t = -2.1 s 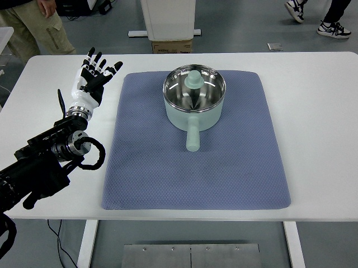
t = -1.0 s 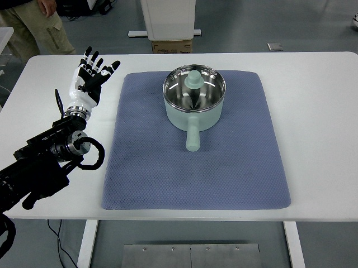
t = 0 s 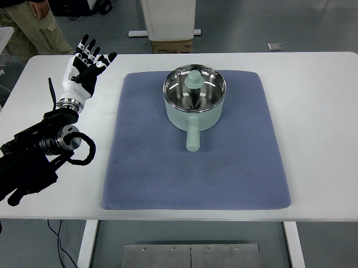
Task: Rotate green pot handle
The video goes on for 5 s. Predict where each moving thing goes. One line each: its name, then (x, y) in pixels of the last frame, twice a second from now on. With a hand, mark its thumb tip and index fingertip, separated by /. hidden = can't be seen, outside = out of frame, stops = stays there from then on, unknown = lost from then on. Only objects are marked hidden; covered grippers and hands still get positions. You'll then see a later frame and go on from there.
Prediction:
black and white robot hand: (115, 54)/(87, 35) (123, 47)/(94, 22) (127, 41)/(100, 10) (137, 32)/(110, 0) (153, 31)/(132, 0) (170, 36)/(156, 0) (181, 45)/(175, 0) (192, 69)/(201, 4) (199, 92)/(224, 16) (206, 115)/(242, 47) (200, 143)/(244, 88)

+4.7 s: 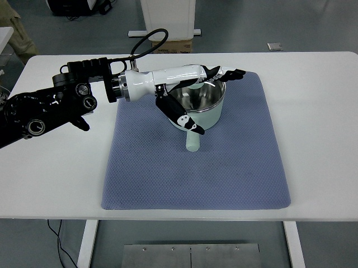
black and white robot hand: (204, 133)/(245, 72) (197, 151)/(243, 101) (189, 165)/(238, 123) (181, 172)/(231, 137) (176, 174)/(228, 142) (170, 175)/(224, 149) (164, 176)/(218, 155) (157, 171)/(211, 152) (151, 167)/(204, 151) (143, 161)/(196, 149) (137, 154)/(189, 144)

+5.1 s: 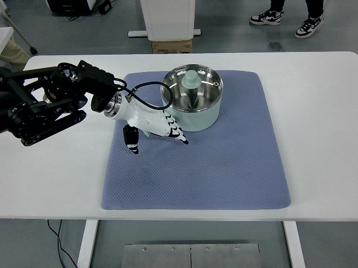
green pot with lid: (189, 100) (187, 99) (185, 97) (183, 97) (181, 95) (180, 95) stops
black and white robot hand: (136, 153)/(187, 143) (130, 147)/(180, 139) (125, 141)/(176, 135) (115, 145)/(166, 137) (104, 137)/(154, 131) (99, 132)/(148, 126) (95, 128)/(144, 122) (104, 133)/(153, 127) (121, 151)/(173, 143) (150, 156)/(204, 140) (182, 143)/(235, 105)

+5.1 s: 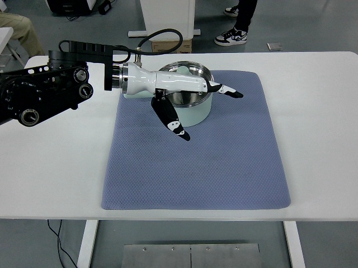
black and white robot hand: (189, 140)/(242, 96) (197, 107)/(234, 43) (193, 82)/(213, 15) (180, 60)/(183, 1) (162, 45)/(150, 0) (148, 42)/(128, 3) (139, 44)/(114, 11) (135, 49)/(108, 22) (126, 50)/(97, 28) stops

